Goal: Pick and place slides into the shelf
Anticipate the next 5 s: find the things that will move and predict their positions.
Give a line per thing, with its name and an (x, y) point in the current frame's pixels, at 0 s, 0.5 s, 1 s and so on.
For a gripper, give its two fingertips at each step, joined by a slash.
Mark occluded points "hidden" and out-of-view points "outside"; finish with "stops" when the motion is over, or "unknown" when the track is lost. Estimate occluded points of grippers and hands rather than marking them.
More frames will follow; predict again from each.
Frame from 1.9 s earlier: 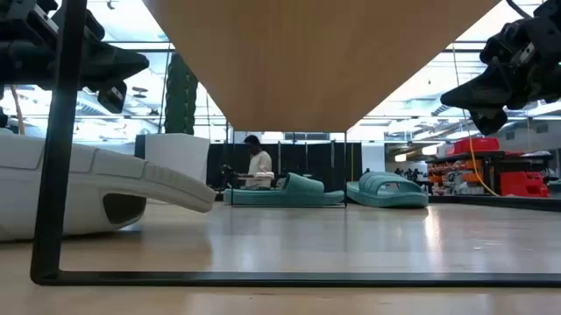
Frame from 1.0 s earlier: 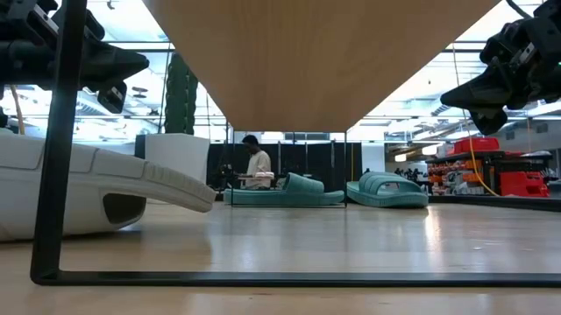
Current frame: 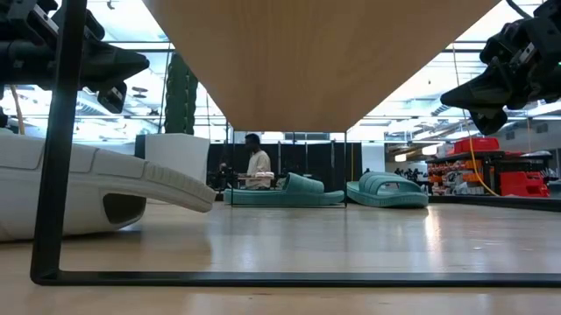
robot's left gripper: (147, 64)/(144, 60) (146, 63)/(145, 61) (146, 64)/(144, 61) (147, 64)/(144, 60) (146, 63)/(145, 61) (150, 68)/(149, 65) (150, 95)/(149, 91) (148, 107)/(148, 101) (154, 94)/(154, 90) stops
robot's right gripper: (433, 91)/(432, 94) (433, 91)/(432, 94) (433, 91)/(432, 94) (433, 91)/(432, 94) (432, 90)/(432, 93) (428, 93)/(428, 96) (426, 101)/(426, 104) (425, 125)/(426, 128) (414, 96)/(415, 99) (399, 88)/(404, 93) (374, 112)/(379, 116)

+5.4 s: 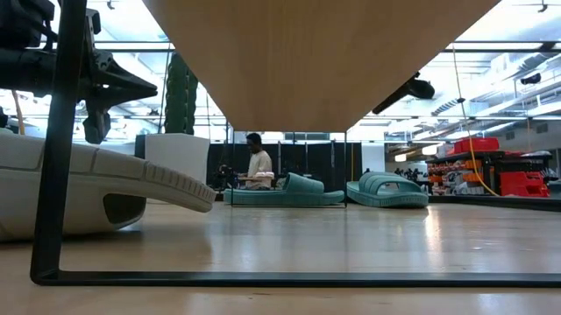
teal slide sandal: (387, 191) (387, 191) (387, 191) (387, 191) (387, 194) (382, 194) (379, 193) (364, 191) hidden hidden hidden
robot's right gripper: (368, 110)/(369, 110) (373, 136)/(384, 139) (389, 158)/(412, 161) (397, 176)/(422, 178) (403, 187)/(429, 188) (381, 185)/(405, 191) (380, 187)/(398, 193) (375, 183)/(379, 186) (372, 167)/(374, 169) (369, 99)/(370, 101) (354, 37)/(355, 39)

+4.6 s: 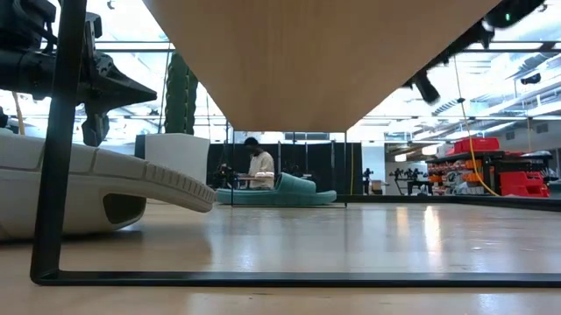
teal slide sandal: hidden hidden hidden hidden hidden (363, 88) (360, 97) (358, 102) (358, 100) (355, 102) (354, 104)
robot's right gripper: (363, 76)/(365, 78) (351, 35)/(351, 37) (338, 38)/(338, 40) (342, 45)/(341, 48) (339, 70)/(337, 71) (330, 70)/(329, 71) (329, 80)/(328, 81) (330, 81)/(328, 83) (332, 80)/(327, 84) (334, 80)/(327, 86) (337, 75)/(331, 80)

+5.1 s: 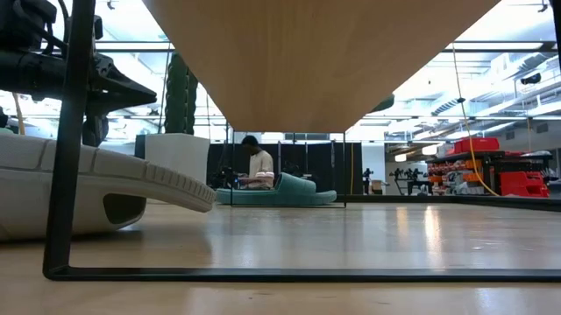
teal slide sandal: (353, 104) (353, 104) (353, 104) (353, 104) (353, 104) (353, 104) (354, 104) (355, 100) (358, 101) (362, 103) (366, 104)
robot's right gripper: (337, 74)/(331, 79) (341, 64)/(337, 70) (352, 63)/(359, 74) (370, 73)/(380, 85) (369, 83)/(383, 101) (365, 86)/(376, 103) (371, 92)/(372, 94) (371, 87)/(372, 89) (376, 93)/(378, 95) (377, 94)/(380, 97) (382, 95)/(385, 99)

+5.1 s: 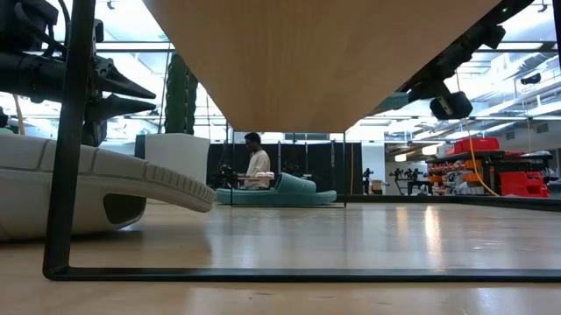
robot's left gripper: (153, 106)/(154, 97) (153, 107)/(154, 98) (153, 108)/(154, 99) (153, 108)/(154, 99) (153, 108)/(154, 98) (155, 96)/(156, 84) (155, 96)/(156, 84) (156, 98)/(157, 85) (155, 104)/(156, 91) stops
robot's right gripper: (382, 96)/(385, 99) (382, 94)/(385, 99) (377, 89)/(388, 104) (368, 70)/(381, 88) (345, 64)/(355, 83) (330, 96)/(340, 112) (331, 133)/(342, 146) (331, 141)/(343, 154) (327, 136)/(340, 145) (322, 161)/(336, 169) (323, 177)/(338, 184)

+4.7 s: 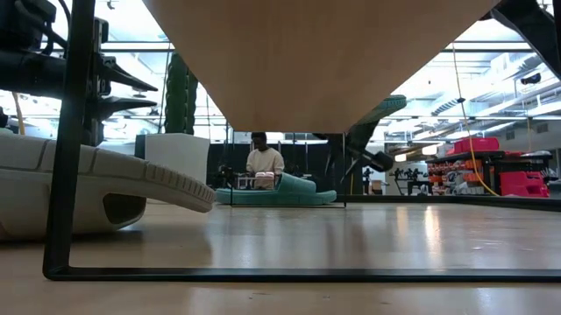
robot's right gripper: (322, 169)/(336, 177) (316, 175)/(331, 183) (312, 175)/(325, 183) (318, 178)/(319, 179) (309, 158)/(311, 160) (290, 138)/(300, 148) (269, 107)/(279, 122) (295, 141)/(308, 150) (313, 161)/(326, 167) (318, 165)/(332, 170) (306, 172)/(321, 178)

